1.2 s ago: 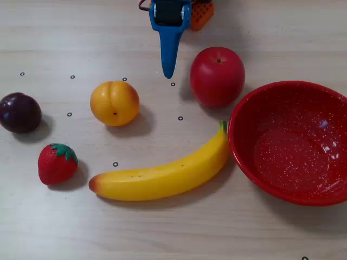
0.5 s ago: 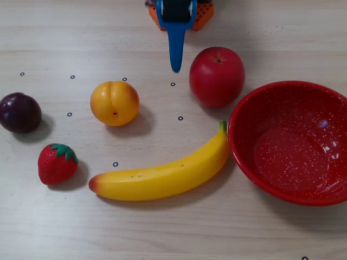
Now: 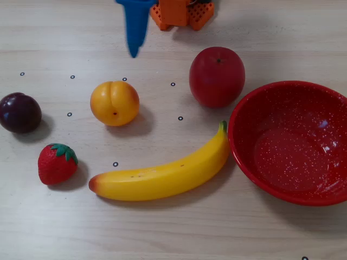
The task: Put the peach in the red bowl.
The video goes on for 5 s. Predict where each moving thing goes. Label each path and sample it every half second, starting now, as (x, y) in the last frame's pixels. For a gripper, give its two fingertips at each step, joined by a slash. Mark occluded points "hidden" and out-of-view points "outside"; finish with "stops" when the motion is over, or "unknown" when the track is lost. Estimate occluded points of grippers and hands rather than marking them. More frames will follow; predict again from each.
yellow-orange peach: (114, 103) (114, 102) (114, 100) (114, 99) (113, 97) (112, 95) (111, 96) (122, 76) (233, 37) (304, 71) (314, 139)
blue robot gripper: (134, 57)/(140, 46) (125, 80)/(127, 59) (117, 103)/(114, 72) (111, 122)/(104, 82) (118, 124)/(105, 83) (124, 127)/(105, 83) (124, 127)/(105, 84) (135, 110)/(117, 65) (264, 61)/(214, 32) (343, 93)/(279, 68) (343, 133)/(285, 103)

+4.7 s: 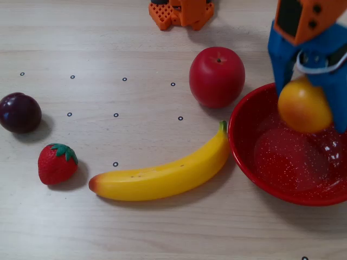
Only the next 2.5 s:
yellow-orange peach: (306, 105) (319, 161) (289, 163) (270, 144) (275, 154) (295, 166)
blue robot gripper: (342, 132)/(282, 101) (343, 134)/(286, 105) (273, 46)/(269, 46) (178, 39)/(178, 36) (168, 64)/(168, 61) (170, 74)/(170, 70)

